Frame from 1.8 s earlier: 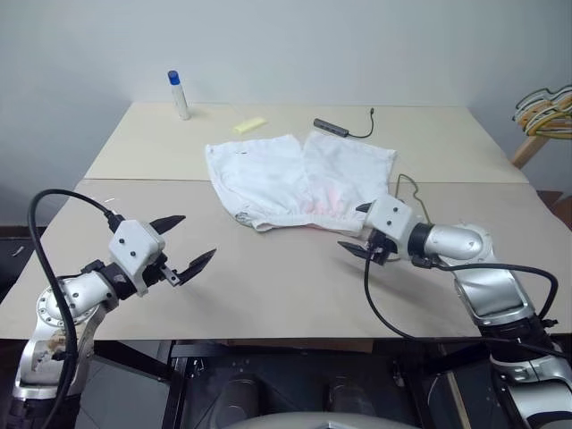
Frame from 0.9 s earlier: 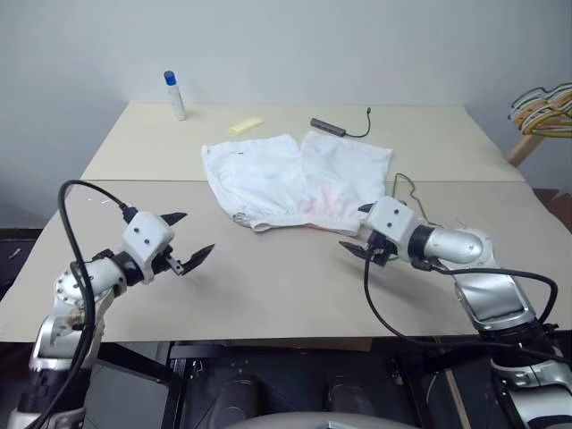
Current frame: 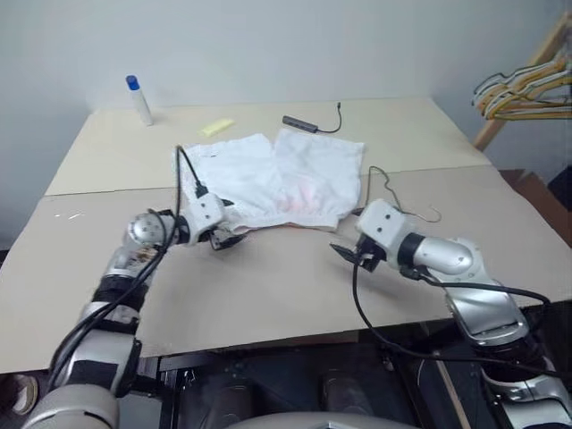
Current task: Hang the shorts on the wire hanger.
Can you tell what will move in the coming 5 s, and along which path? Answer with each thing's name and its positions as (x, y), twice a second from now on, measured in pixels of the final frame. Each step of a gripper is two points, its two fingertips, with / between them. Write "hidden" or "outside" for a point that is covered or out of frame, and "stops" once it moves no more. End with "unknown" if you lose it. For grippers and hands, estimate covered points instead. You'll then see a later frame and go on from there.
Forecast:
white shorts: (269, 181) (282, 180) (273, 179) (279, 188) (283, 195) (283, 195) (286, 198) (295, 208) (301, 210) (297, 204) (268, 216)
left gripper: (234, 203)/(248, 235) (241, 213)/(249, 232) (239, 221)/(241, 226) (269, 237)/(271, 244) (241, 218)/(243, 246) (203, 218)/(209, 256) (193, 229)/(200, 260) (199, 222)/(202, 242) (204, 225)/(205, 235) (202, 227)/(203, 231) (167, 258)/(167, 263)
right gripper: (351, 212)/(330, 244) (323, 203)/(302, 235) (325, 206)/(303, 237) (339, 209)/(316, 240) (316, 212)/(294, 251) (276, 227)/(263, 258) (269, 250)/(268, 259) (297, 255)/(297, 262) (313, 251)/(313, 256) (315, 240)/(315, 246) (293, 239)/(293, 244)

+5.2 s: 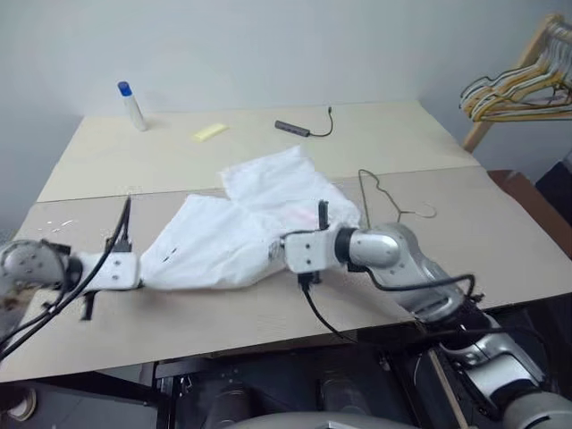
white shorts: (252, 227) (265, 249) (267, 259) (264, 265) (260, 265) (251, 267) (248, 265) (248, 265) (248, 265) (251, 264) (247, 265)
green wire hanger: (385, 213) (393, 217) (389, 215) (387, 215) (384, 214) (376, 212) (372, 212) (374, 212) (374, 212) (389, 216) (382, 215)
left gripper: (146, 281)/(146, 285) (165, 322)/(165, 326) (200, 306)/(192, 328) (178, 242)/(174, 289) (214, 211)/(218, 257) (223, 217)/(227, 263) (226, 220)/(230, 264) (224, 226)/(228, 269) (223, 221)/(227, 263) (229, 222)/(232, 264) (254, 212)/(262, 258)
right gripper: (279, 240)/(279, 246) (333, 284)/(333, 290) (341, 284)/(345, 306) (360, 233)/(355, 263) (359, 220)/(347, 227) (353, 217)/(345, 226) (333, 206)/(329, 211) (325, 204)/(322, 209) (350, 206)/(342, 221) (385, 229)/(370, 240) (364, 223)/(350, 231)

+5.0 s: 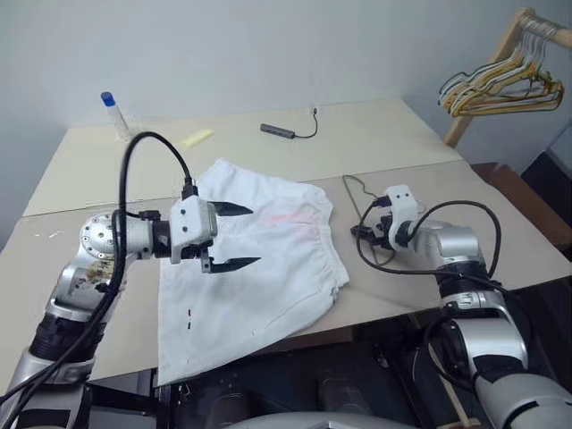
green wire hanger: (382, 215) (362, 195) (335, 170) (307, 155) (301, 159) (291, 154) (275, 136) (259, 118) (256, 111) (264, 113) (357, 139)
left gripper: (254, 212)/(262, 258) (268, 193)/(274, 227) (281, 171)/(286, 187) (292, 148)/(297, 148) (282, 150)/(287, 150) (269, 144)/(274, 144) (248, 127)/(252, 128) (226, 110)/(230, 113) (223, 104)/(226, 106) (229, 105)/(233, 107) (240, 186)/(259, 206)
right gripper: (364, 223)/(350, 231) (347, 216)/(342, 219) (331, 201)/(327, 204) (311, 192)/(307, 196) (307, 199)/(304, 202) (307, 203)/(299, 209) (302, 211)/(294, 221) (296, 219)/(289, 233) (292, 223)/(287, 232) (288, 224)/(285, 227) (357, 215)/(354, 218)

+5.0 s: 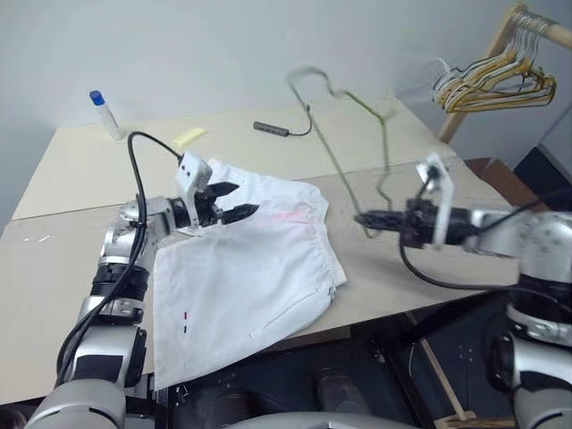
white shorts: (244, 267) (238, 270) (246, 265) (249, 264) (248, 265) (251, 262) (258, 258) (265, 255) (260, 262) (256, 267) (254, 268)
green wire hanger: (357, 139) (402, 227) (383, 245) (381, 245) (378, 243) (360, 226) (347, 209) (327, 193) (301, 200) (290, 207) (289, 206)
left gripper: (240, 186)/(259, 206) (254, 197)/(268, 227) (256, 211)/(265, 246) (255, 214)/(265, 249) (254, 216)/(264, 250) (254, 218)/(264, 252) (254, 218)/(264, 253) (243, 197)/(254, 234) (224, 138)/(230, 182) (256, 186)/(252, 214) (252, 198)/(256, 206)
right gripper: (357, 215)/(354, 218) (406, 284)/(403, 287) (392, 294)/(390, 297) (394, 298)/(391, 301) (392, 299)/(390, 302) (374, 276)/(372, 280) (364, 257)/(361, 260) (358, 244)/(355, 247) (347, 237)/(344, 241) (340, 240)/(337, 243) (341, 238)/(338, 241)

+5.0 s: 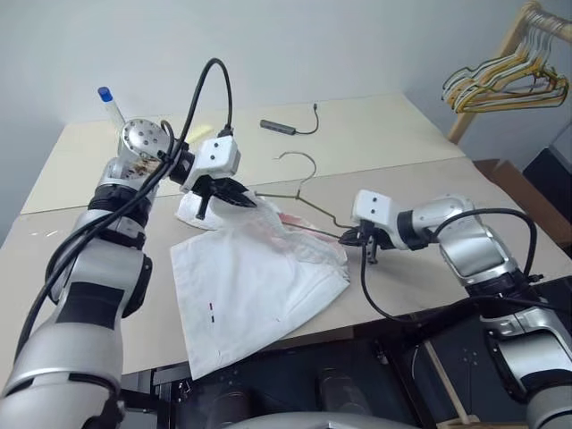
white shorts: (254, 268) (248, 266) (246, 263) (243, 260) (263, 254) (277, 250) (290, 231) (291, 231) stops
green wire hanger: (289, 206) (279, 190) (278, 184) (277, 177) (280, 179) (281, 180) (287, 173) (282, 169) (284, 170) (283, 168) (289, 163)
left gripper: (252, 198)/(256, 206) (245, 185)/(248, 191) (243, 178)/(247, 185) (240, 172)/(245, 178) (237, 175)/(243, 182) (238, 176)/(242, 183) (244, 169)/(248, 176) (239, 164)/(243, 171) (240, 165)/(246, 172) (239, 164)/(244, 171) (229, 142)/(240, 167)
right gripper: (341, 238)/(338, 241) (371, 194)/(357, 224) (348, 219)/(338, 236) (324, 244)/(320, 248) (348, 223)/(345, 227) (360, 208)/(357, 212) (343, 164)/(341, 169) (342, 169)/(335, 189) (333, 168)/(324, 191) (329, 176)/(322, 191) (333, 184)/(328, 191)

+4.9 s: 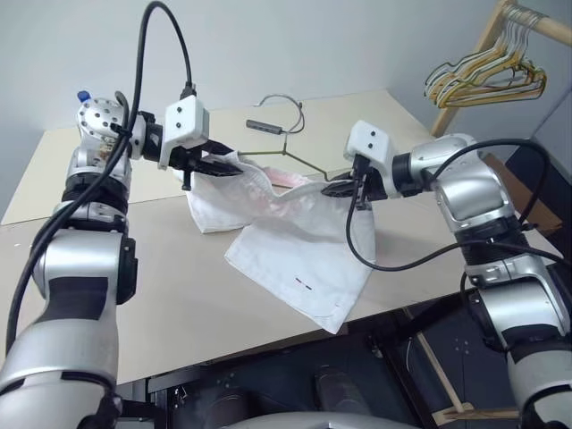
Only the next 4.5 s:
white shorts: (292, 229) (304, 224) (353, 231) (445, 215) (497, 199) (510, 198) (511, 203) (508, 212) (506, 216) (505, 218)
green wire hanger: (282, 165) (316, 152) (406, 159) (531, 159) hidden hidden hidden hidden hidden hidden
left gripper: (235, 152)/(243, 173) (205, 104)/(225, 143) (258, 122)/(264, 167) (288, 121)/(302, 164) (291, 122)/(314, 162) (294, 125)/(316, 166) (294, 127)/(316, 168) (294, 126)/(316, 168) (293, 124)/(316, 166) (287, 121)/(309, 164)
right gripper: (326, 183)/(321, 191) (358, 185)/(354, 189) (423, 199)/(420, 203) (492, 178)/(488, 182) outside outside outside outside outside outside

